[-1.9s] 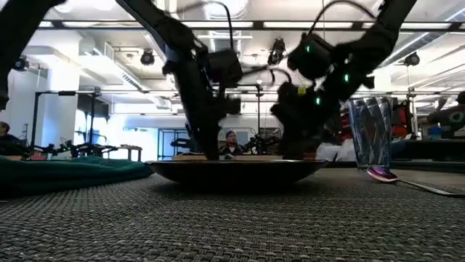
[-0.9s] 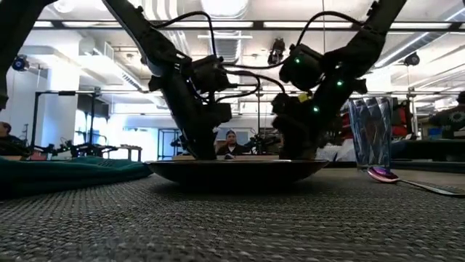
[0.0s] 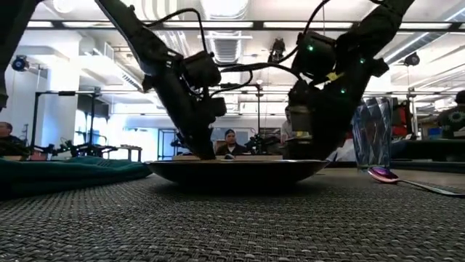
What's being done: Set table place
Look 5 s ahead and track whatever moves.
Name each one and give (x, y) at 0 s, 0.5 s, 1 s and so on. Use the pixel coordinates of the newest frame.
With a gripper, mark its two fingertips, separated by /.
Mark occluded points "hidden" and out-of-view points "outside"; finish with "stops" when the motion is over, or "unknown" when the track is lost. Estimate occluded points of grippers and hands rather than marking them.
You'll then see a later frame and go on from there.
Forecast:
dark round plate: (237, 173) (237, 173) (237, 173) (237, 173) (237, 173) (237, 173) (239, 173) (252, 174) (264, 174) stops
iridescent spoon: (411, 183) (411, 183) (411, 183) (411, 183) (411, 183) (411, 183) (411, 183) (416, 182) (421, 182) stops
left gripper: (214, 163)/(216, 162) (206, 168)/(208, 167) (201, 169)/(204, 167) (198, 169)/(201, 167) (206, 167)/(209, 165) (226, 161)/(229, 159) (213, 167)/(216, 165) (213, 164)/(216, 163) (213, 162)/(216, 160) (200, 161)/(203, 160) (201, 168)/(204, 167)
right gripper: (292, 164)/(311, 168) (278, 160)/(291, 161) (267, 151)/(278, 149) (279, 167)/(291, 169) (259, 165)/(277, 168) (259, 160)/(285, 162) (264, 165)/(280, 169) (252, 161)/(263, 163) (239, 157)/(246, 158) (253, 159)/(258, 161) (255, 162)/(260, 164)

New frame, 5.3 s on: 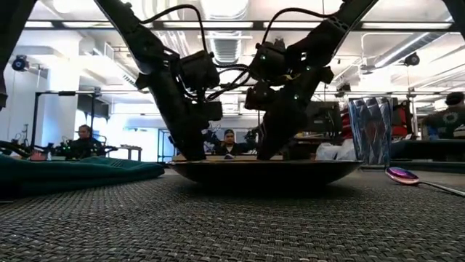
left gripper: (203, 169)/(206, 167) (204, 169)/(207, 167) (204, 169)/(207, 167) (207, 160)/(209, 159) (213, 147)/(215, 146) (221, 153)/(224, 152) (221, 162)/(224, 161) (202, 164)/(205, 163) (196, 169)/(200, 167) (201, 169)/(204, 167) (201, 162)/(204, 160)
right gripper: (256, 162)/(260, 164) (259, 164)/(272, 169) (255, 164)/(265, 168) (255, 163)/(263, 166) (259, 157)/(265, 160) (261, 158)/(269, 160) (261, 167)/(274, 170) (257, 167)/(272, 170) (256, 167)/(271, 170) (259, 167)/(274, 170) (254, 156)/(264, 158)

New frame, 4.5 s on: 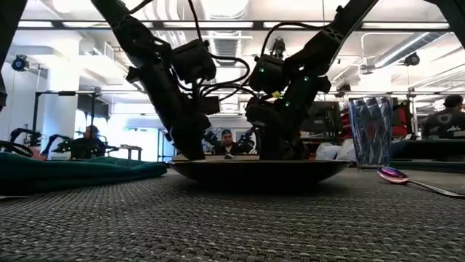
dark round plate: (259, 173) (259, 173) (259, 173) (263, 174) (269, 174) stops
left gripper: (201, 169)/(204, 167) (201, 162)/(204, 160) (191, 163)/(194, 161) (175, 173)/(179, 171) (179, 166)/(183, 164) (190, 143)/(193, 140) (218, 165)/(224, 162) (235, 169)/(241, 167) (235, 169)/(241, 167) (238, 170)/(244, 167) (242, 169)/(248, 167)
right gripper: (259, 167)/(274, 170) (254, 156)/(264, 158) (243, 153)/(250, 154) (232, 160)/(239, 163) (234, 163)/(242, 167) (237, 162)/(244, 164) (274, 166)/(284, 169) (280, 167)/(292, 170) (276, 167)/(288, 170) (275, 167)/(287, 170) (273, 164)/(285, 166)

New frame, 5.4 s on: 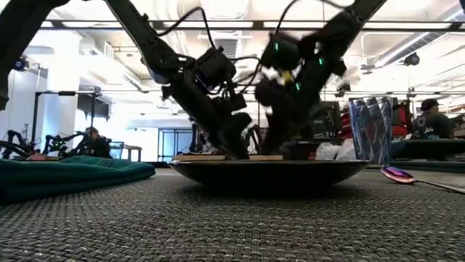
dark round plate: (269, 174) (269, 174) (269, 174) (269, 174) (269, 174) (269, 174) (269, 174) (269, 174) (269, 174) (271, 174) (287, 174)
folded teal napkin: (64, 176) (64, 176) (64, 176) (64, 176) (64, 176) (64, 176) (64, 176) (64, 176) (64, 176) (66, 175) (80, 173)
iridescent spoon: (417, 180) (417, 180) (417, 180) (417, 180) (417, 180) (417, 180) (417, 180) (417, 180) (417, 180) (419, 180) (433, 179)
left gripper: (246, 163)/(250, 161) (241, 168)/(246, 166) (240, 171)/(246, 169) (242, 172)/(247, 170) (250, 170)/(255, 168) (251, 171)/(256, 168) (245, 172)/(250, 170) (242, 172)/(247, 170) (240, 172)/(246, 170) (240, 172)/(246, 170) (238, 162)/(243, 160)
right gripper: (266, 151)/(275, 151) (260, 161)/(268, 163) (256, 167)/(264, 170) (256, 167)/(264, 170) (257, 167)/(265, 170) (257, 167)/(266, 170) (255, 167)/(264, 170) (252, 167)/(259, 170) (247, 166)/(253, 169) (246, 165)/(251, 168) (247, 161)/(251, 164)

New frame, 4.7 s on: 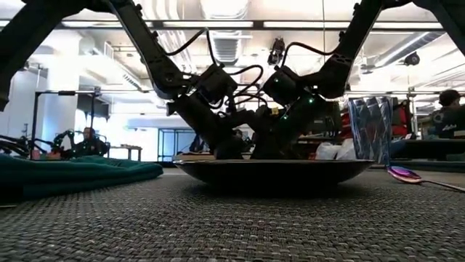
iridescent table knife: hidden (260, 159) (277, 135) (310, 117) (340, 107) (384, 94) (423, 101) (421, 121) (417, 122) (381, 99) (357, 85)
dark round plate: (273, 174) (299, 174) (308, 174) (305, 174) (297, 175) (291, 175) (291, 176) (291, 175) (294, 174) stops
grey woven placemat: (240, 218) (251, 216) (254, 215) (249, 216) (243, 218) (241, 219) (241, 219) (242, 219) (246, 216) (248, 209) (248, 208)
folded teal napkin: (68, 175) (89, 173) (96, 172) (93, 172) (87, 173) (83, 174) (82, 174) (79, 174) (80, 174) (76, 177) (76, 177)
iridescent spoon: (421, 180) (443, 178) (450, 177) (453, 178) (456, 180) (456, 180) (456, 180) hidden (434, 179) (418, 177) (416, 177)
left gripper: (240, 172)/(246, 170) (236, 154)/(240, 151) (207, 136)/(210, 133) (160, 145)/(163, 143) (132, 157)/(136, 155) (120, 162)/(126, 160) (106, 173)/(112, 172) (97, 176)/(104, 175) (88, 177)/(95, 175) (159, 99)/(163, 92) (246, 75)/(251, 60)
right gripper: (247, 165)/(251, 167) (247, 158)/(251, 160) (255, 122)/(260, 125) (282, 93)/(287, 96) (314, 69)/(319, 71) (357, 43)/(363, 45) (384, 42)/(391, 43) (383, 60)/(390, 61) (382, 72)/(389, 73) (358, 54)/(365, 55) (344, 24)/(351, 24)

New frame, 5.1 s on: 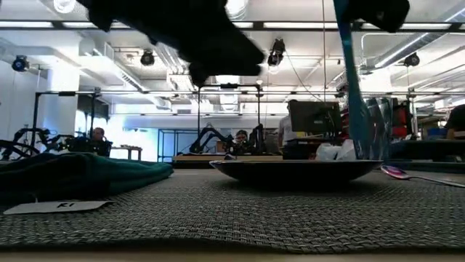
iridescent table knife: (354, 84) (332, 55) (325, 48) (301, 29) (282, 13) hidden hidden hidden hidden hidden hidden
left gripper: (259, 73)/(264, 57) (333, 75)/(345, 52) (332, 62)/(341, 49) (305, 36)/(315, 24) (283, 15)/(294, 3) outside outside outside outside outside outside
right gripper: (342, 19)/(349, 19) (327, 0)/(335, 1) (326, 0)/(334, 0) outside outside outside outside outside outside outside outside

